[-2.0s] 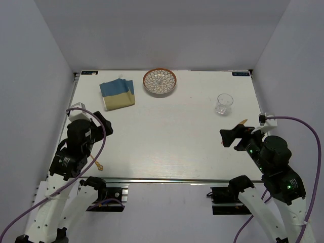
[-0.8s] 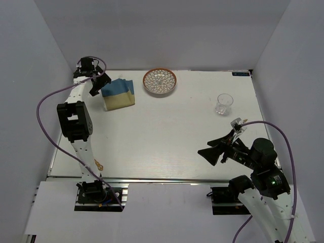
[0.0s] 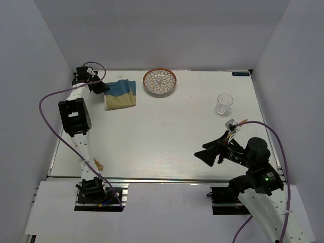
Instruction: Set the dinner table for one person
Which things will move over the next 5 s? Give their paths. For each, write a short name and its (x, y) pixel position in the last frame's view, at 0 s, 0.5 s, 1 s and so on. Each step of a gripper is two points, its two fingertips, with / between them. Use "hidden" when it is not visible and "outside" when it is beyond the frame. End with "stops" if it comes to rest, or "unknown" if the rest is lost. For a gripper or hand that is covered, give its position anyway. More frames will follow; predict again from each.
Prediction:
blue and tan striped placemat: (120, 95) (116, 95) (126, 115) (136, 134) (136, 134) (136, 134) (136, 134) (138, 134) (149, 132) (156, 131) (159, 131)
robot's left gripper: (108, 88)/(108, 88) (112, 83)/(112, 83) (134, 102)/(138, 100) (132, 129)/(139, 131) (115, 144)/(127, 137) (112, 149)/(125, 142) (112, 150)/(125, 143) (116, 158)/(128, 150) (120, 161)/(130, 153) (126, 159)/(137, 150) (141, 168)/(153, 159)
robot's right gripper: (195, 153)/(202, 145) (193, 152)/(200, 145) (192, 148)/(199, 142) (189, 142)/(198, 139) (167, 146)/(175, 146) (160, 150)/(166, 151) (159, 150)/(159, 150) (161, 141)/(161, 141) (183, 128)/(183, 128) (198, 128)/(198, 128) (203, 127)/(203, 127)

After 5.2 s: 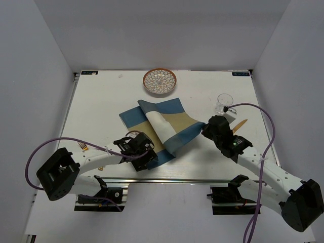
blue and tan striped placemat: (160, 131) (160, 129) (163, 122) (167, 112) (166, 80) (162, 110) (160, 122) (159, 97) (158, 94) (154, 130) (154, 133)
robot's left gripper: (146, 167)/(157, 160) (154, 165)/(154, 165) (149, 123)/(149, 123) (128, 66)/(128, 66) (123, 41)/(123, 41) (116, 110)/(116, 110) (113, 117)/(113, 117) (123, 52)/(123, 52) (115, 86)/(115, 86) (104, 140)/(116, 129) (119, 141)/(133, 132)
robot's right gripper: (204, 127)/(204, 127) (205, 128)/(205, 128) (204, 118)/(204, 118) (209, 81)/(209, 81) (203, 51)/(203, 51) (198, 109)/(198, 109) (195, 118)/(195, 118) (198, 58)/(198, 58) (194, 84)/(194, 84) (197, 129)/(205, 124) (178, 122)/(190, 122)

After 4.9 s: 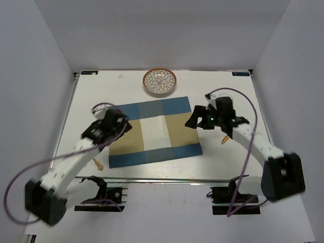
flower-patterned plate: (159, 81) (159, 81) (159, 81) (159, 81) (159, 81) (159, 81) (157, 82) (154, 83) (151, 96) (152, 113) (152, 119)
robot's left gripper: (113, 136)/(127, 126) (121, 149)/(134, 140) (126, 142)/(139, 134) (125, 142)/(138, 134) (118, 128)/(134, 120) (101, 130)/(119, 125) (95, 131)/(113, 127) stops
robot's right gripper: (185, 124)/(197, 125) (167, 122)/(180, 120) (172, 117)/(186, 116) (171, 114)/(185, 113) (166, 81)/(179, 84) (171, 83)/(178, 86) (170, 87)/(170, 87) (167, 87)/(167, 87) (167, 99)/(168, 99) (167, 114)/(167, 114) (166, 119)/(167, 119)

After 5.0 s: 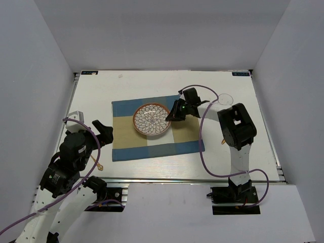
clear drinking glass: (224, 104) (224, 104) (224, 104) (224, 104) (218, 101) (189, 91) (181, 101) stops
robot's right gripper: (166, 119)/(167, 119) (164, 111)/(174, 115) (195, 94)/(209, 98) (211, 97)/(224, 101) (214, 100)/(214, 100) (181, 92)/(181, 92) (168, 98)/(182, 97) (213, 102)/(230, 106) (224, 130)/(237, 139) (224, 133)/(233, 139) (227, 135)/(229, 136)

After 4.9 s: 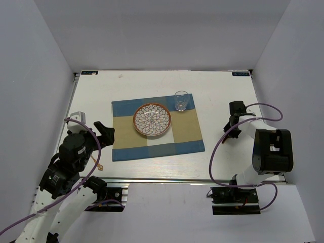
gold knife: (232, 130) (229, 134) (213, 128) (200, 126) (196, 127) (193, 128) stops
robot's left gripper: (96, 132)/(113, 128) (96, 132)/(113, 128) (96, 132)/(113, 128) (96, 132)/(113, 128) (96, 132)/(113, 128) (95, 132)/(113, 128) (95, 132)/(113, 128) (96, 132)/(113, 128) (97, 137)/(114, 128) (91, 157)/(101, 143) (93, 158)/(98, 150)
robot's right gripper: (228, 135)/(229, 136) (226, 139)/(227, 140) (211, 135)/(213, 135) (199, 135)/(201, 135) (193, 135)/(195, 135) (194, 135)/(196, 135) (194, 135)/(195, 135) (187, 134)/(201, 133) (182, 131)/(196, 129) (175, 150)/(184, 146) (173, 154)/(179, 149)

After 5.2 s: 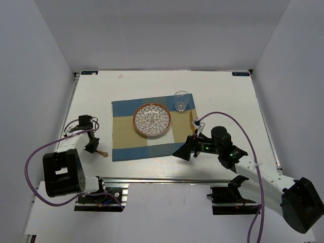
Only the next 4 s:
gold fork: (91, 149) (94, 137) (102, 125) (117, 129) (120, 132) (119, 134) stops
robot's left gripper: (94, 150)/(94, 150) (90, 143)/(90, 143) (106, 128)/(106, 128) (118, 135)/(118, 135) (120, 137)/(120, 137) (118, 138)/(118, 138) (119, 140)/(119, 140) (117, 140)/(123, 140) (101, 128)/(117, 124)
robot's right gripper: (173, 153)/(179, 148) (173, 153)/(181, 148) (177, 149)/(186, 144) (181, 150)/(191, 145) (183, 151)/(193, 146) (183, 151)/(193, 146) (183, 151)/(193, 147) (183, 151)/(193, 147) (191, 139)/(205, 135)

